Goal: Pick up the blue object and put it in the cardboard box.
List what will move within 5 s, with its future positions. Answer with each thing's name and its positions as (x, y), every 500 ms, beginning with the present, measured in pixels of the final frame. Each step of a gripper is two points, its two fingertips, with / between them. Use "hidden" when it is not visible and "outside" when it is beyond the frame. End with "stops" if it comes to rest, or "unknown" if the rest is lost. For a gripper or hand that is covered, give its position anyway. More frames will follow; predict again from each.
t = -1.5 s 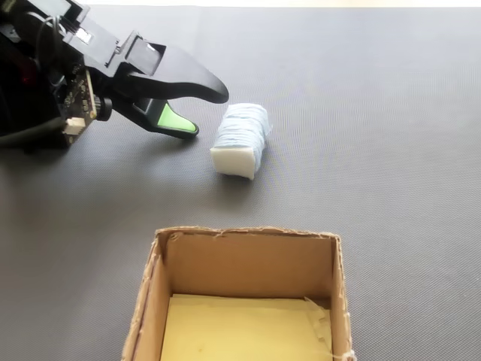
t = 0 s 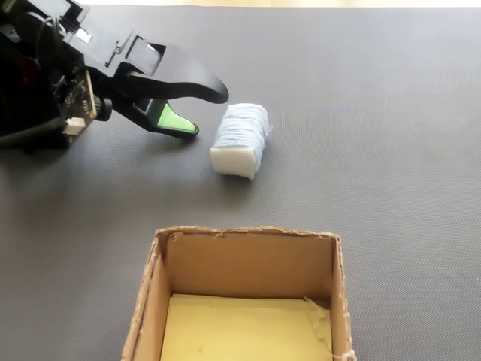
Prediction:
blue yarn-wrapped foam block: (241, 141) (241, 141) (241, 141) (241, 141) (241, 141) (241, 141) (241, 141) (240, 141) (237, 141) (245, 142) (244, 121)
black robot gripper: (226, 98)/(197, 132) (226, 98)/(197, 132) (226, 98)/(197, 132) (228, 94)/(201, 128) (232, 88)/(208, 123) (239, 93)/(209, 124) (247, 105)/(206, 128) (256, 119)/(206, 134) (264, 134)/(211, 142) (273, 140)/(224, 146) (269, 115)/(225, 129)

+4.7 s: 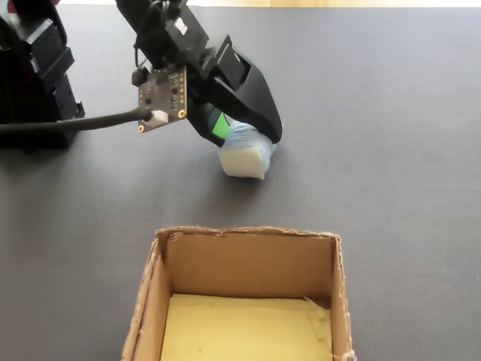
blue yarn-wrapped foam block: (250, 142) (239, 106) (231, 85) (234, 142) (248, 246) (262, 290) (276, 334) (284, 359) stops
black robot gripper: (277, 140)/(231, 147) (264, 98)/(221, 117) (254, 73)/(211, 99) (254, 135)/(209, 147) (266, 198)/(223, 197) (283, 124)/(246, 147) (300, 50)/(269, 96) (293, 23)/(265, 79) (251, 67)/(220, 110) (232, 86)/(200, 125) (229, 90)/(198, 127)

